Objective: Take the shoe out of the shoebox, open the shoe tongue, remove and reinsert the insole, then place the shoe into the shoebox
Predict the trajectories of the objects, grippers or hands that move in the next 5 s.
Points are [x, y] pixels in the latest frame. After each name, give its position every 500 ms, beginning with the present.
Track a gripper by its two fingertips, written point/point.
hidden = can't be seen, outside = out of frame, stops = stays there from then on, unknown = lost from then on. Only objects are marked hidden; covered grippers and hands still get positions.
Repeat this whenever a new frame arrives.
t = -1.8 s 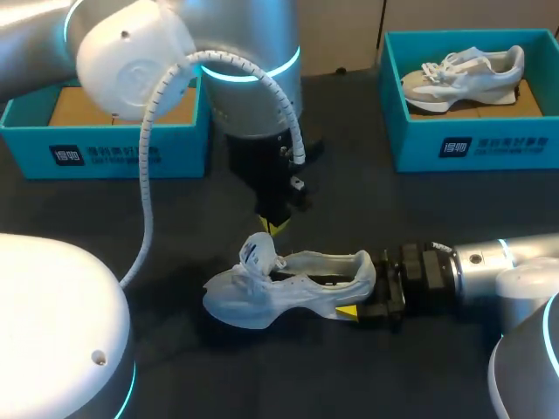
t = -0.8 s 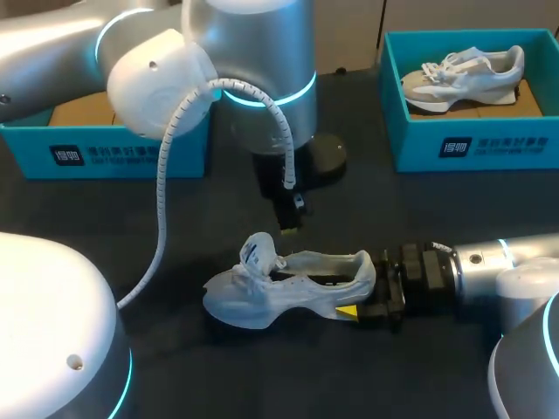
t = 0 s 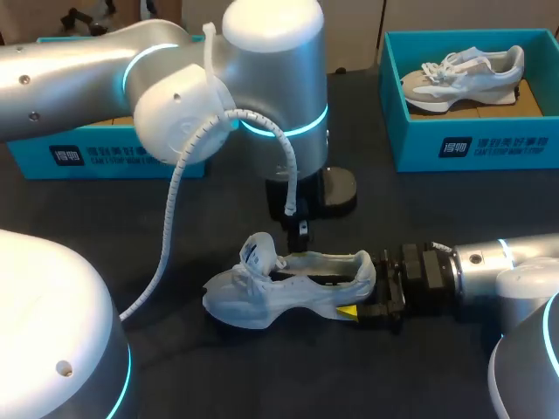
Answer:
robot's left gripper: [299, 253]/[299, 254] [305, 264]/[305, 264] [308, 275]/[308, 275] [304, 285]/[304, 286] [303, 284]/[303, 291] [299, 290]/[299, 291] [297, 287]/[296, 302] [300, 288]/[299, 305] [305, 279]/[305, 289] [311, 281]/[311, 284] [305, 274]/[305, 276]

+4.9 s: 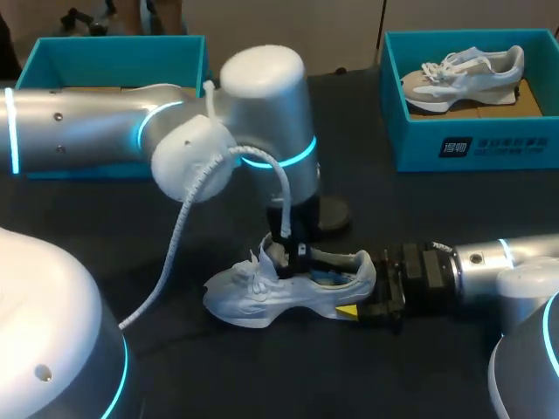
robot's left gripper: [306, 276]/[306, 278] [301, 266]/[301, 268] [299, 263]/[299, 264] [296, 258]/[295, 263] [308, 251]/[305, 265] [317, 253]/[313, 267] [321, 255]/[318, 265] [325, 259]/[325, 260] [327, 255]/[326, 256] [327, 255]/[324, 265] [334, 246]/[329, 262]

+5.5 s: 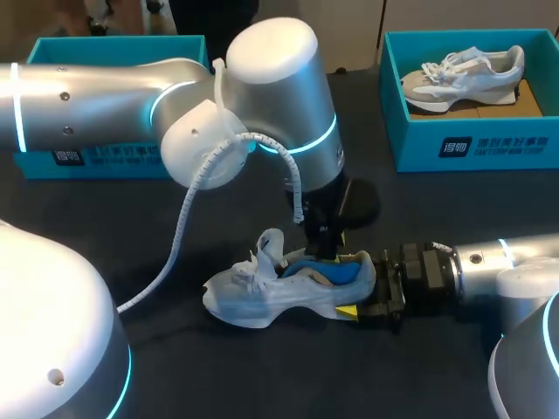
robot's left gripper: [338, 245]/[334, 260] [339, 251]/[335, 263] [342, 247]/[342, 247] [337, 244]/[336, 247] [330, 246]/[324, 263] [328, 255]/[321, 273] [334, 265]/[332, 272] [337, 260]/[337, 262] [336, 256]/[336, 258] [336, 249]/[336, 251] [336, 249]/[337, 251]

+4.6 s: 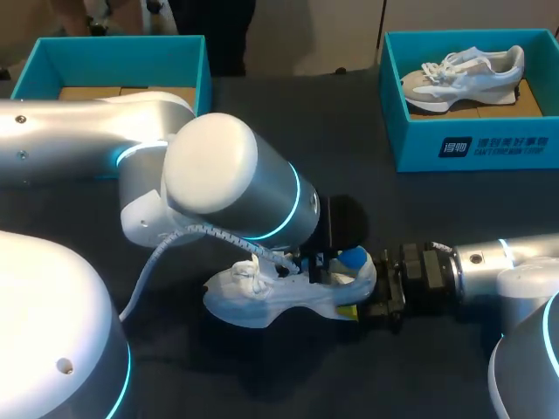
robot's left gripper: [336, 248]/[336, 249] [338, 246]/[338, 248] [338, 244]/[338, 246] [336, 237]/[336, 239] [340, 245]/[341, 247] [351, 247]/[353, 267] [341, 246]/[343, 266] [344, 260]/[344, 261] [343, 265]/[343, 266] [335, 259]/[339, 280] [327, 263]/[332, 286]

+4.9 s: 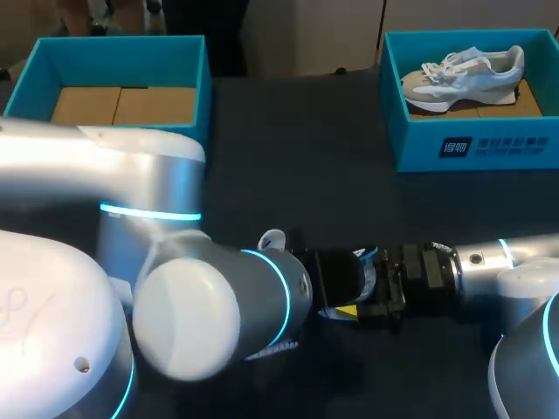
robot's left gripper: [328, 261]/[332, 284] [333, 260]/[338, 281] [338, 258]/[343, 278] [340, 268]/[343, 281] [341, 270]/[341, 271] [342, 273]/[343, 274] [339, 276]/[342, 286] [341, 268]/[345, 280] [342, 257]/[347, 270] [340, 248]/[345, 259] [343, 252]/[344, 253]

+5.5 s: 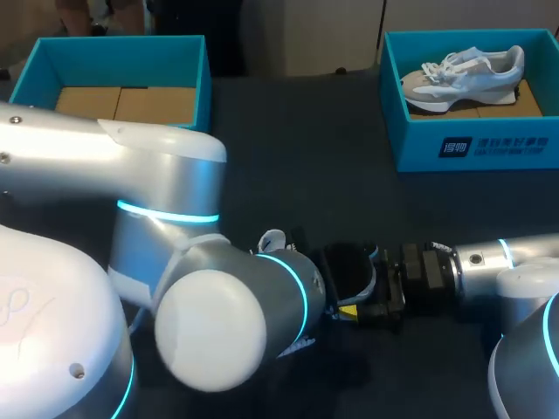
robot's left gripper: [334, 265]/[334, 266] [323, 264]/[329, 284] [324, 264]/[330, 281] [327, 266]/[333, 283] [329, 262]/[335, 279] [333, 265]/[340, 282] [334, 268]/[342, 285] [335, 267]/[342, 283] [335, 265]/[343, 281] [334, 261]/[341, 277] [335, 260]/[341, 275]

